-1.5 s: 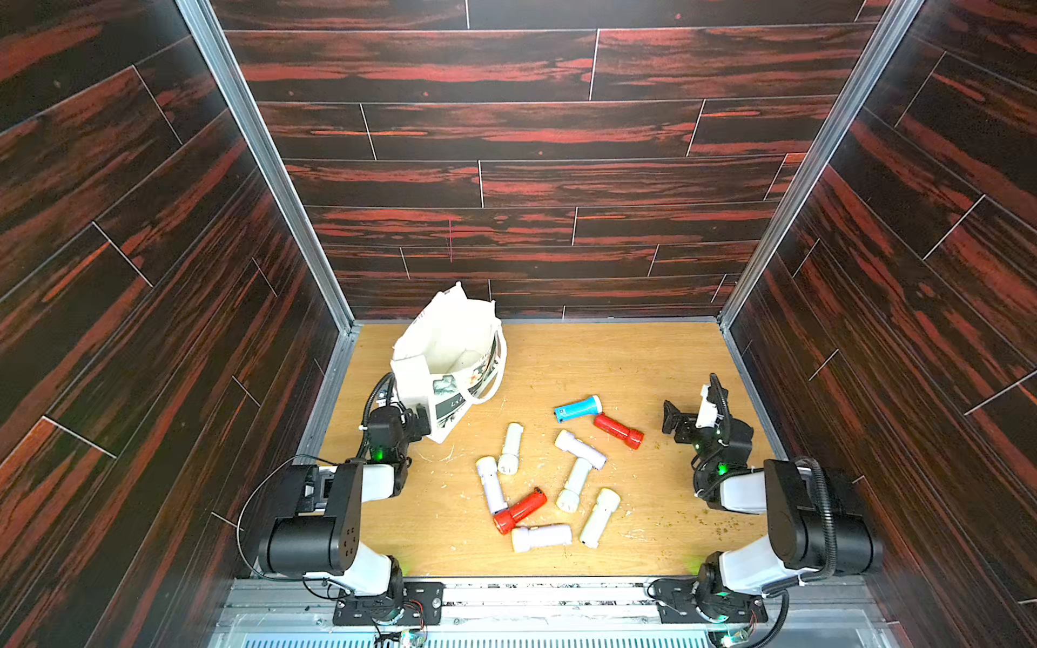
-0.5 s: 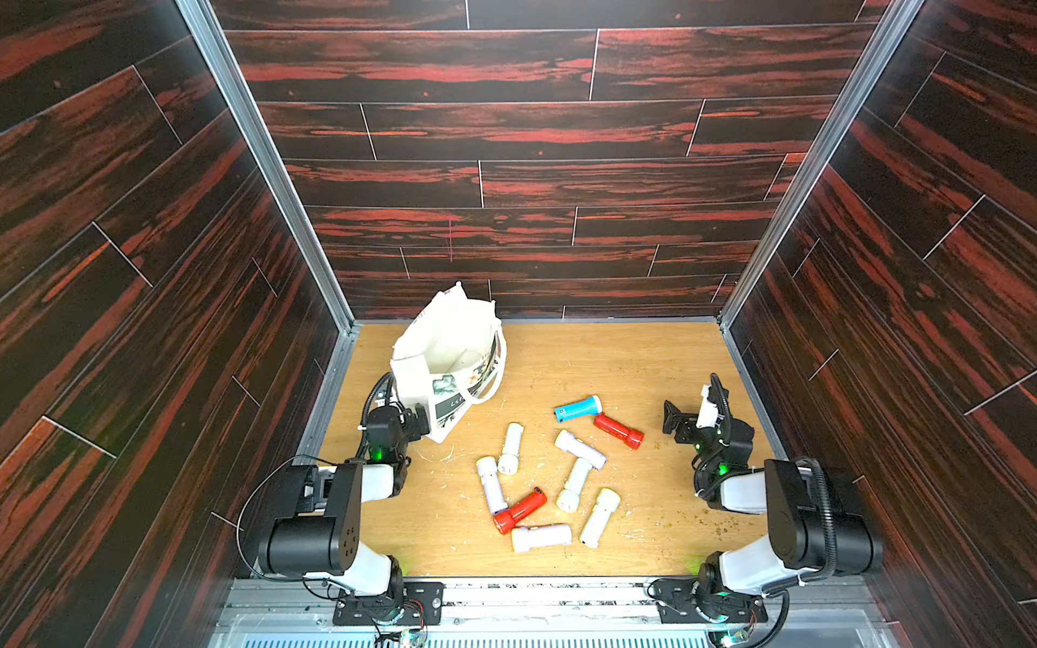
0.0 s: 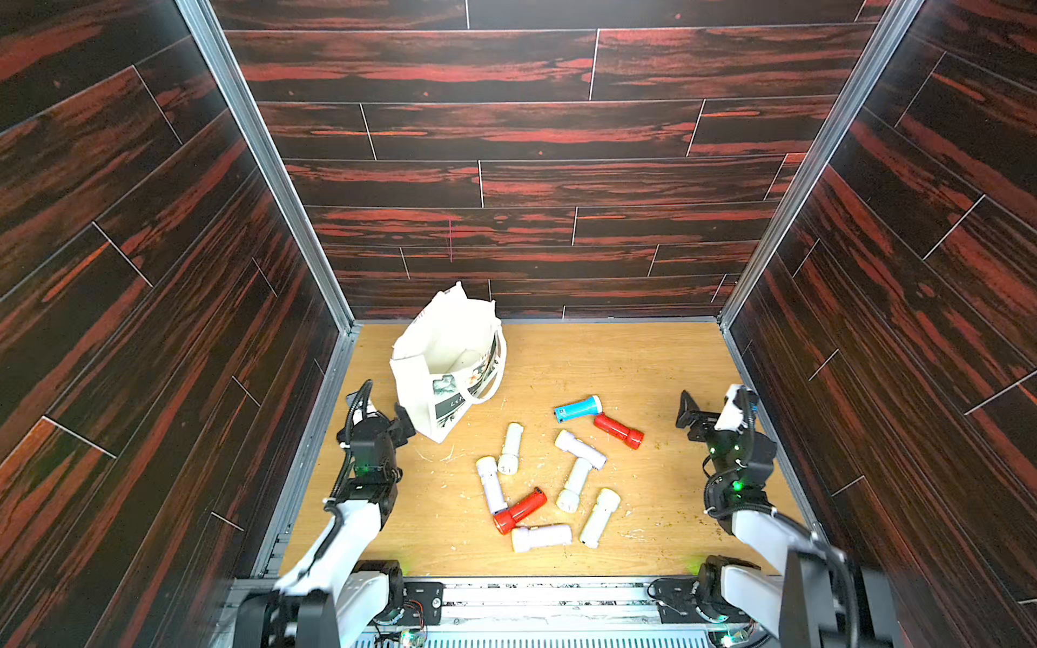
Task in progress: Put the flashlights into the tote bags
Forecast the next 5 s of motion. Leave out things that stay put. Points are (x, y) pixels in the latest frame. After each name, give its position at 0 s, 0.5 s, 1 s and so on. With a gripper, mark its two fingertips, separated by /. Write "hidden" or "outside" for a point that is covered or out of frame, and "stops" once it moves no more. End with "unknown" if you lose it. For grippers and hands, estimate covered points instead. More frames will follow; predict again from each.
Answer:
cream tote bag: (447, 363) (447, 363) (447, 363) (447, 363) (447, 363) (447, 363) (447, 363) (440, 363) (428, 391) (435, 400) (442, 410)
robot's left gripper: (355, 421)/(395, 405) (347, 428)/(382, 400) (347, 388)/(386, 360) (370, 329)/(412, 320) (392, 323)/(418, 321) (404, 322)/(421, 319) (415, 321)/(415, 321) (413, 319)/(413, 319) (412, 343)/(412, 343) (417, 361)/(417, 361) (420, 374)/(420, 374)
robot's right gripper: (683, 393)/(722, 397) (706, 377)/(738, 396) (676, 375)/(702, 397) (590, 402)/(618, 405) (588, 415)/(613, 415) (588, 418)/(612, 418) (588, 419)/(612, 419) (595, 420)/(619, 423) (576, 446)/(604, 445) (600, 472)/(625, 477) (598, 512)/(625, 520)

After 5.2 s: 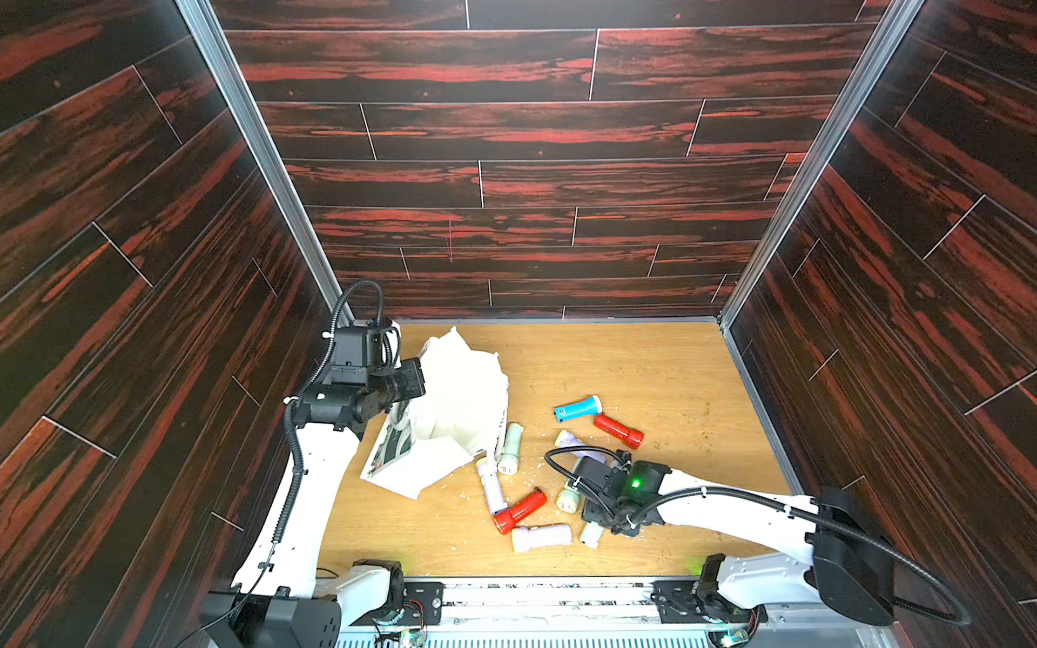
cream tote bag: (444, 413) (444, 413) (447, 414) (452, 416) (458, 418) (455, 421) (457, 419) (465, 414) stops
pale green flashlight: (599, 517) (598, 518) (583, 496) (558, 458) (533, 421) (489, 402) (472, 403) (465, 409) (465, 413) hidden hidden
robot's left gripper: (420, 374)/(420, 374) (421, 375)/(421, 375) (421, 375)/(422, 375) (430, 375)/(430, 375) (440, 379)/(440, 378) (444, 379)/(444, 379) stops
robot's right gripper: (590, 512)/(616, 521) (586, 523)/(609, 531) (586, 526)/(602, 532) (597, 504)/(613, 510) (540, 431)/(556, 427) (476, 411)/(491, 406) (465, 416)/(479, 413) (450, 421)/(464, 422) (454, 430)/(468, 433) (455, 441)/(468, 444) (452, 439)/(472, 443)

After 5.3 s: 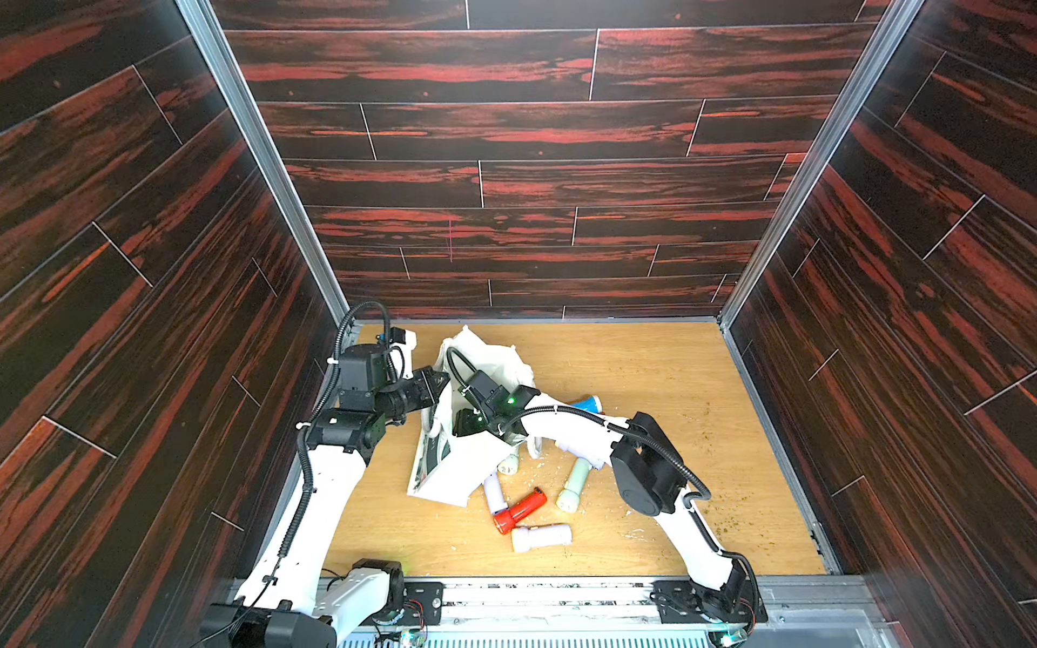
red flashlight: hidden hidden hidden (619, 431) (619, 431) (620, 431) (621, 434) (623, 427) (626, 418) (628, 410) (576, 398)
robot's left gripper: (448, 377)/(448, 377) (433, 380)/(433, 380) (419, 375)/(419, 375) (427, 376)/(427, 376) (425, 377)/(425, 377) (425, 378)/(425, 378) (425, 378)/(425, 378) (426, 378)/(426, 378) (438, 378)/(438, 378) (448, 378)/(448, 378) (454, 378)/(454, 378)
robot's right gripper: (453, 436)/(475, 440) (457, 384)/(480, 383) (567, 413)/(591, 412) (603, 420)/(628, 419) (595, 416)/(617, 409) (597, 423)/(614, 413) (600, 427)/(613, 419) (602, 426)/(613, 419) (619, 409)/(633, 406) (622, 389)/(637, 392) (585, 384)/(597, 387)

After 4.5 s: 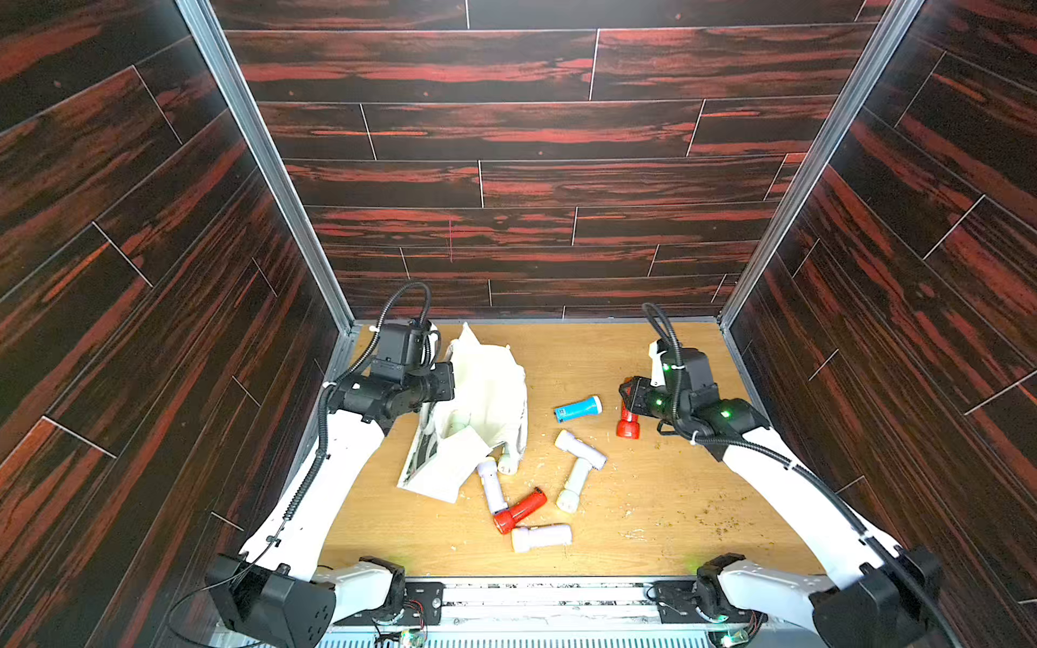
red flashlight: (629, 410) (572, 397) (515, 384) (490, 401) (473, 413) hidden hidden hidden hidden hidden (473, 433)
robot's right gripper: (621, 389)/(636, 392) (579, 383)/(591, 386) (504, 364)/(517, 364) (474, 382)/(487, 381) (459, 400)/(472, 400) (454, 408)/(467, 409) (451, 416)/(464, 418) (458, 427)/(471, 431) (455, 426)/(473, 432) (448, 423)/(477, 430) (454, 384)/(487, 388)

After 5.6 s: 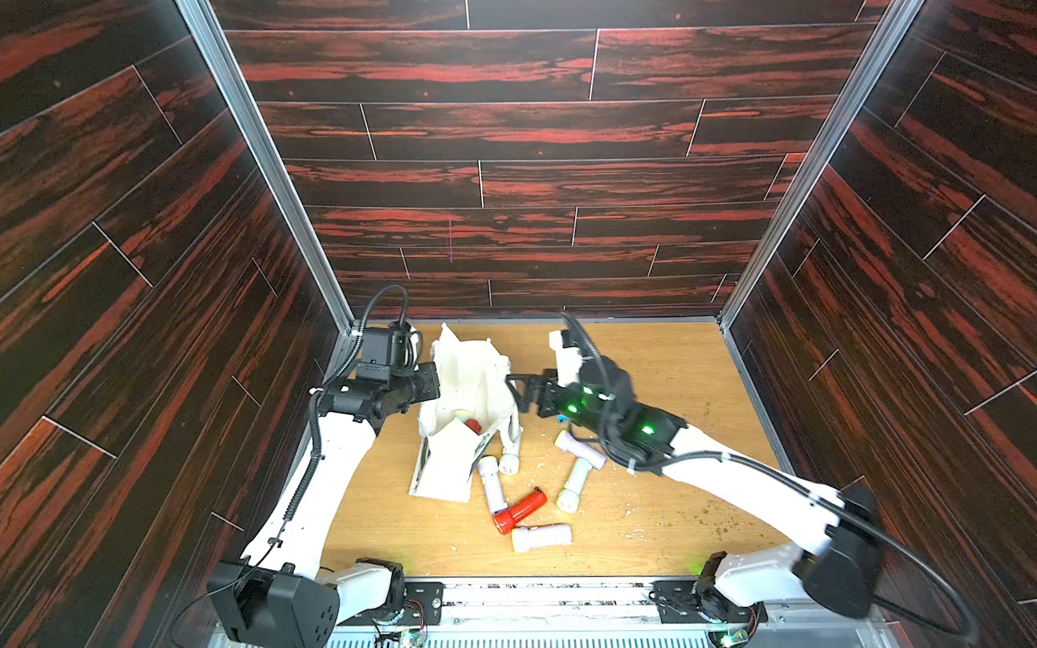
lavender flashlight: (580, 449) (580, 449) (580, 449) (580, 449) (580, 448) (582, 447) (584, 446) (588, 440) (601, 415) (603, 403) (560, 395)
robot's left gripper: (433, 379)/(433, 379) (418, 382)/(418, 382) (409, 384)/(409, 384) (407, 385)/(407, 385) (408, 386)/(408, 386) (408, 386)/(408, 386) (409, 386)/(409, 386) (409, 386)/(409, 386) (414, 385)/(414, 385) (425, 383)/(425, 383) (444, 380)/(444, 380)
robot's right gripper: (506, 378)/(540, 373) (551, 424)/(588, 417) (587, 443)/(616, 439) (584, 453)/(606, 447) (581, 450)/(598, 445) (580, 454)/(596, 448) (581, 458)/(596, 453) (584, 457)/(597, 453) (598, 429)/(612, 425) (598, 415)/(613, 414) (551, 411)/(564, 410)

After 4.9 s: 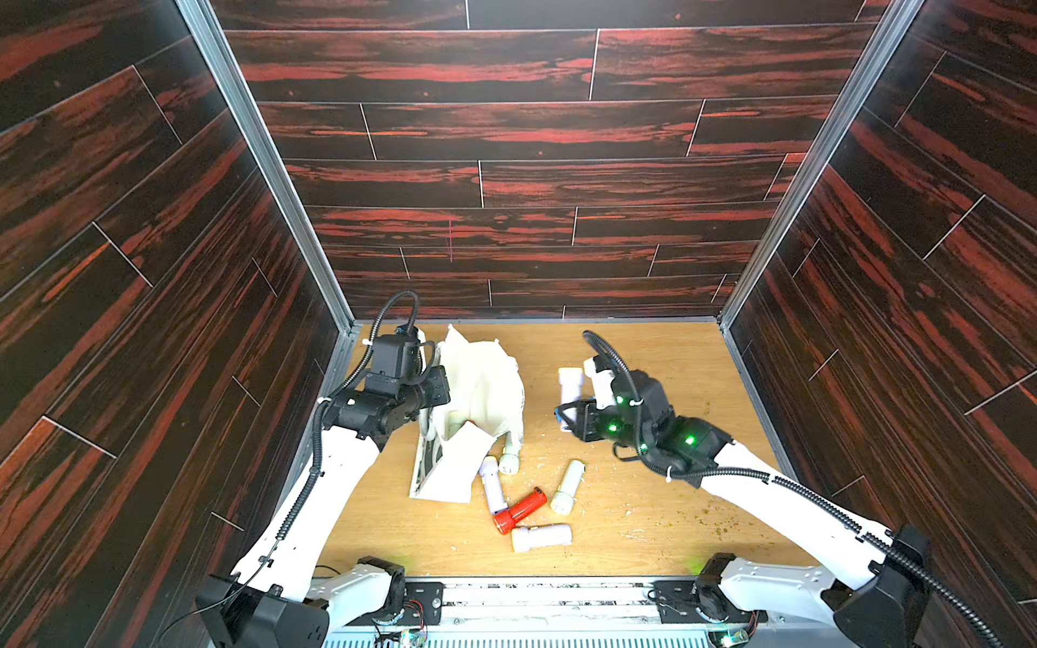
lavender flashlight: (570, 397) (520, 389) (497, 390) (486, 395) (485, 402) (486, 407) hidden hidden hidden hidden (483, 423)
robot's left gripper: (441, 381)/(442, 381) (455, 379)/(455, 379) (460, 379)/(460, 379) (466, 378)/(466, 377) (471, 376)/(471, 376) (471, 377)/(471, 377) (470, 378)/(471, 377) (470, 378)/(470, 378) (470, 378)/(470, 377) (468, 381)/(468, 381) (458, 382)/(458, 382)
robot's right gripper: (560, 410)/(573, 409) (511, 402)/(524, 399) (487, 402)/(500, 400) (480, 408)/(493, 407) (476, 420)/(489, 420) (469, 426)/(481, 427) (472, 437)/(484, 438) (472, 438)/(485, 439) (465, 436)/(490, 439) (465, 413)/(493, 413) (487, 392)/(516, 390)

